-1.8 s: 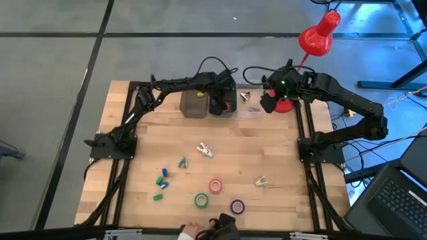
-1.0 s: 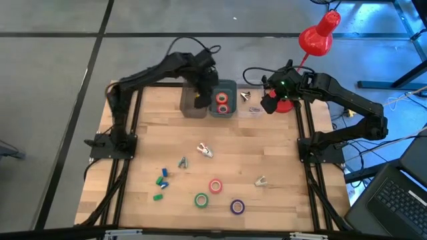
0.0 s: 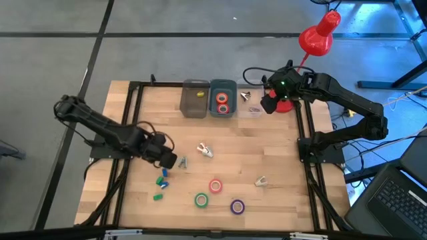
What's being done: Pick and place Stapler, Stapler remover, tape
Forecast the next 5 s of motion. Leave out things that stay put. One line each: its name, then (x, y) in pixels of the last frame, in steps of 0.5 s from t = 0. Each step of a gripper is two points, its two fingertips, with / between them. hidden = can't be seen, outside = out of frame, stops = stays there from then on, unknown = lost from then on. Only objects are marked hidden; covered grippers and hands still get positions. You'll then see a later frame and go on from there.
robot's left gripper: (158, 160)/(166, 163) (160, 170)/(169, 172) (160, 172)/(169, 174) (162, 172)/(165, 173) (162, 162)/(164, 163) (171, 103)/(173, 104) (193, 80)/(194, 82) (194, 89)/(194, 90) (193, 99)/(194, 101) (194, 103)/(194, 105) (195, 99)/(196, 107)

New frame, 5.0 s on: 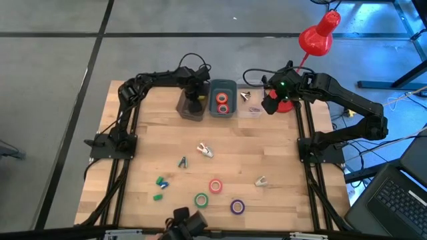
robot's left gripper: (195, 99)/(196, 107) (190, 89)/(193, 97) (187, 120)/(187, 129) (196, 122)/(194, 131) (198, 120)/(197, 129) (182, 152)/(183, 160) (173, 148)/(175, 157) (171, 143)/(174, 153) stops
robot's right gripper: (264, 100)/(274, 90) (265, 101)/(276, 91) (265, 103)/(276, 93) (265, 104)/(275, 94) (264, 106)/(273, 96) (259, 131)/(264, 119) (263, 155)/(264, 140) (270, 171)/(268, 157) (267, 184)/(263, 170) (264, 190)/(260, 177) (263, 187)/(261, 179)

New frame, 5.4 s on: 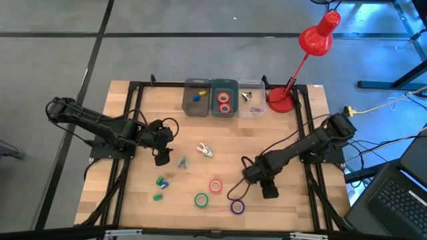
robot's left gripper: (171, 140)/(173, 150) (171, 136)/(174, 146) (171, 134)/(175, 144) (171, 134)/(175, 144) (171, 134)/(175, 144) (171, 134)/(175, 144) (171, 137)/(174, 147) (171, 140)/(173, 150) (172, 140)/(174, 150) (191, 150)/(188, 161) (202, 164)/(200, 175)
robot's right gripper: (264, 183)/(264, 179) (253, 117)/(255, 113) (246, 96)/(248, 92) (247, 104)/(248, 101) (249, 109)/(251, 106) (245, 108)/(251, 100) (248, 99)/(254, 90) (258, 109)/(265, 100) (261, 118)/(270, 108) (257, 114)/(267, 104) (255, 116)/(263, 106)

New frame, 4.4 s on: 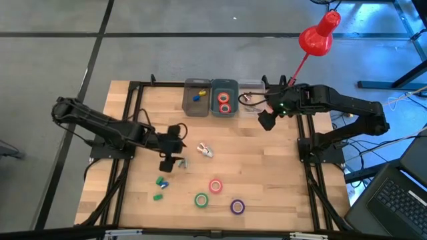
green tape roll: (202, 200) (202, 200) (202, 200) (202, 201) (202, 193) (202, 150) (209, 104) (220, 87) (225, 89) (226, 92) (226, 94)
robot's left gripper: (187, 148)/(184, 159) (201, 161)/(199, 171) (196, 182)/(196, 191) (201, 191)/(202, 199) (202, 194)/(203, 198) (199, 162)/(199, 163) (208, 88)/(208, 89) (226, 81)/(226, 82) (226, 89)/(226, 90) (228, 87)/(229, 94) (211, 98)/(213, 104)
robot's right gripper: (259, 115)/(268, 105) (255, 112)/(265, 103) (255, 118)/(263, 107) (256, 117)/(263, 104) (257, 117)/(263, 104) (258, 112)/(266, 99) (260, 109)/(269, 98) (263, 106)/(273, 96) stops

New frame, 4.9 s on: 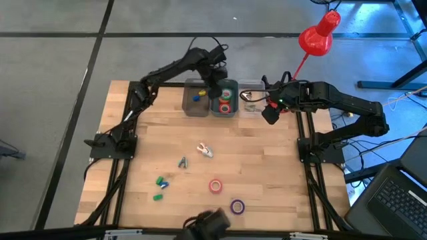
robot's left gripper: (218, 90)/(220, 98) (204, 125)/(204, 133) (167, 149)/(172, 157) (154, 160)/(163, 165) (155, 174)/(163, 180) (156, 176)/(164, 182) (156, 177)/(163, 181) (156, 180)/(160, 182) (155, 174)/(157, 175) (182, 113)/(183, 114) (202, 100)/(203, 102)
robot's right gripper: (266, 107)/(276, 97) (266, 109)/(276, 99) (259, 105)/(269, 95) (259, 105)/(268, 94) (259, 105)/(268, 94) (259, 105)/(268, 94) (260, 106)/(269, 95) (261, 106)/(270, 95) (261, 106)/(270, 95) (263, 107)/(272, 96) (264, 104)/(274, 93)

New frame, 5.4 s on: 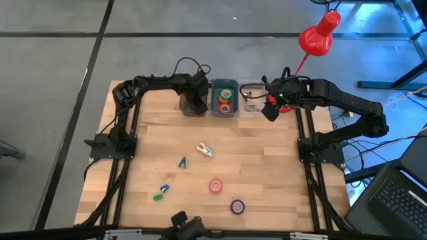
white staple remover: (205, 150) (205, 150) (205, 150) (205, 150) (205, 150) (205, 150) (205, 150) (205, 150) (204, 150) (195, 144) (176, 118)
robot's left gripper: (199, 104)/(200, 105) (200, 102)/(204, 108) (191, 102)/(196, 110) (173, 151)/(177, 159) (168, 156)/(172, 165) (169, 153)/(173, 162) (168, 152)/(172, 161) stops
robot's right gripper: (265, 104)/(275, 92) (265, 104)/(275, 92) (266, 105)/(276, 94) (261, 107)/(269, 96) (240, 142)/(244, 128) (207, 159)/(211, 147) (210, 155)/(216, 144) (208, 162)/(213, 151) (207, 161)/(211, 153) (211, 158)/(212, 156) (223, 148)/(223, 148)

